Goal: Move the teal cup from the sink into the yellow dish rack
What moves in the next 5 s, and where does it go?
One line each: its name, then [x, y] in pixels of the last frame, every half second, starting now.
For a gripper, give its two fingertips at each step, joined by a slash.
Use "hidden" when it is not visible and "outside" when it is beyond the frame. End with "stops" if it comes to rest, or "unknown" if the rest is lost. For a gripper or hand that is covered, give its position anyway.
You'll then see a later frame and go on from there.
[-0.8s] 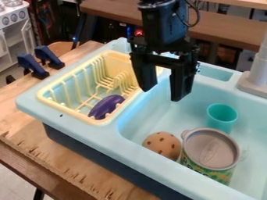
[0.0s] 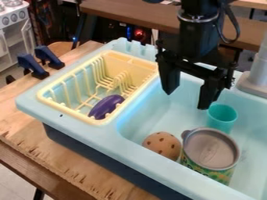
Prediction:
teal cup: [221, 122] [221, 122] [221, 122] [221, 122] [221, 122] [221, 122] [222, 119] [219, 107] [193, 78] [169, 49] [149, 47]
black robot gripper: [169, 94]/[202, 109] [171, 96]/[203, 109] [174, 98]/[207, 111] [181, 103]/[214, 114] [186, 110]/[219, 119] [195, 118]/[219, 121] [201, 117]/[217, 115] [200, 105]/[211, 100] [173, 77]/[184, 69] [149, 50]/[161, 40] [133, 47]/[143, 39]

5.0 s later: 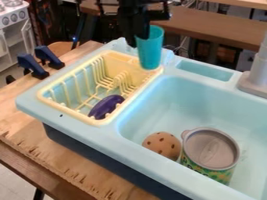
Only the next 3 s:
teal cup: [149, 47] [135, 53] [136, 61] [136, 70] [135, 76] [133, 77] [133, 77]
black robot gripper: [133, 47]/[143, 39] [120, 53]/[129, 45] [121, 61]/[134, 53] [122, 69]/[138, 62] [121, 70]/[142, 65] [115, 61]/[143, 61] [113, 59]/[141, 58]

